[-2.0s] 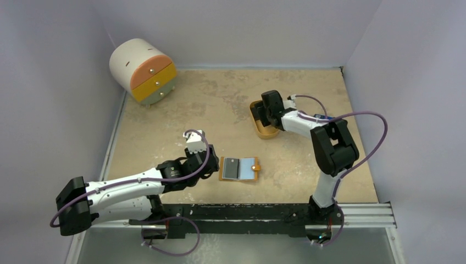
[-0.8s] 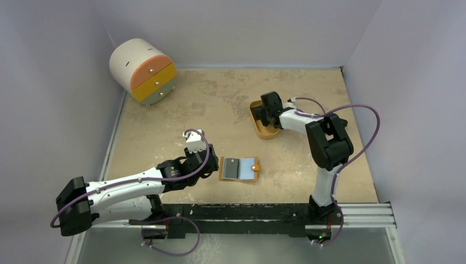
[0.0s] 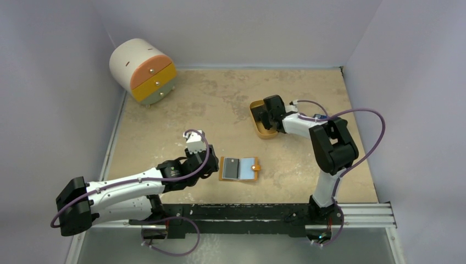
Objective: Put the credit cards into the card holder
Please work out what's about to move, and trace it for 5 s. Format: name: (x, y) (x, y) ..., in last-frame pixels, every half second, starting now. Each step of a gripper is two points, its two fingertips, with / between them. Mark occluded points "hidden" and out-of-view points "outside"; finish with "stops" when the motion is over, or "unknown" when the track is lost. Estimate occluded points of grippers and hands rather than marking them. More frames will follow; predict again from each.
black credit card: (261, 112) (261, 112) (261, 112) (261, 112) (268, 111) (259, 157) (271, 165) (274, 165) (267, 168) stops
robot's left gripper: (206, 161)/(217, 159) (206, 162)/(217, 161) (206, 163)/(217, 161) (206, 163)/(217, 161) (204, 156)/(215, 154) (226, 159)/(235, 158) (242, 167)/(253, 169) (241, 170)/(250, 171) (244, 170)/(246, 170) (238, 167)/(247, 169) (238, 168)/(250, 171)
robot's right gripper: (261, 115)/(263, 120) (261, 116)/(262, 119) (262, 117)/(263, 118) (265, 111)/(265, 111) (273, 99)/(273, 99) (261, 165)/(261, 165) (276, 167)/(276, 167) (276, 167)/(276, 167) (269, 171)/(269, 171) stops

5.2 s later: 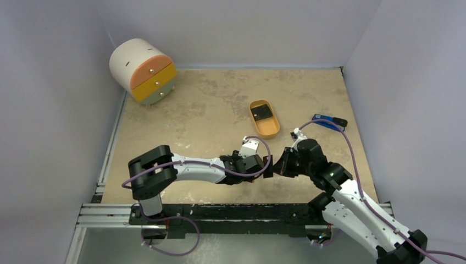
black credit card: (268, 167) (267, 167) (259, 172) (253, 177) (249, 179) (246, 176) (242, 172) (235, 168) (232, 167) (235, 166) (239, 172)
robot's left gripper: (239, 169)/(250, 172) (241, 169)/(245, 170) (239, 169)/(239, 169) (237, 169)/(237, 169) (236, 169)/(237, 170) (233, 166)/(240, 168) (219, 163)/(224, 164) (211, 163)/(216, 163) (216, 163)/(219, 163) (219, 166)/(220, 166) (219, 165)/(220, 165)
robot's right gripper: (271, 169)/(271, 169) (270, 169)/(270, 169) (262, 173)/(262, 173) (256, 179)/(256, 179) (252, 179)/(252, 179) (250, 176)/(250, 176) (245, 173)/(245, 173) (238, 170)/(238, 170) (235, 168)/(235, 168) (239, 167)/(239, 167) (243, 173)/(243, 173)

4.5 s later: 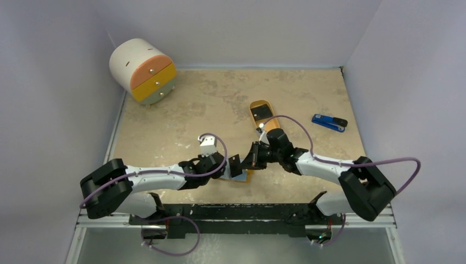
black credit card: (235, 166) (240, 172) (239, 174) (239, 172) (241, 175) (241, 176) (239, 174) (238, 173) (237, 171) stops
robot's right gripper: (239, 167)/(239, 167) (243, 173)/(243, 173) (243, 175)/(243, 175) (242, 172)/(242, 172) (245, 176)/(245, 176) (244, 176)/(244, 176) (243, 175)/(243, 175) (242, 174)/(242, 174) (241, 174)/(241, 174) (238, 171)/(238, 171) (239, 170)/(239, 170)

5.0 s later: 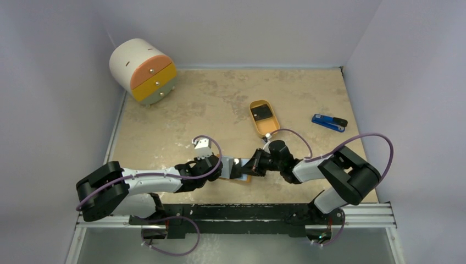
black credit card: (236, 168) (235, 167) (232, 168) stops
robot's left gripper: (217, 167)/(218, 167) (217, 167)/(218, 167) (218, 167)/(218, 167) (217, 168)/(218, 168) (211, 169)/(212, 169) (208, 171)/(208, 171) (212, 171)/(212, 171) stops
robot's right gripper: (239, 170)/(239, 170) (238, 168)/(238, 168) (233, 170)/(233, 170) (228, 169)/(228, 169) (228, 169)/(232, 172) (225, 167)/(230, 170) (228, 167)/(233, 170) stops

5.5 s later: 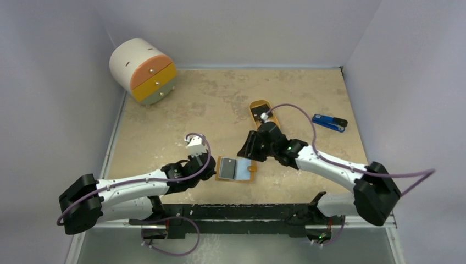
robot's left gripper: (214, 164)/(214, 164) (222, 159)/(223, 159) stops
robot's right gripper: (239, 154)/(245, 155) (267, 118)/(273, 125) (260, 110)/(265, 119) (259, 112)/(264, 121) (259, 115)/(263, 121) (260, 116)/(261, 119) (260, 116)/(261, 118) (259, 113)/(264, 122) (260, 114)/(264, 120) (262, 115)/(264, 120) (263, 117)/(264, 120)

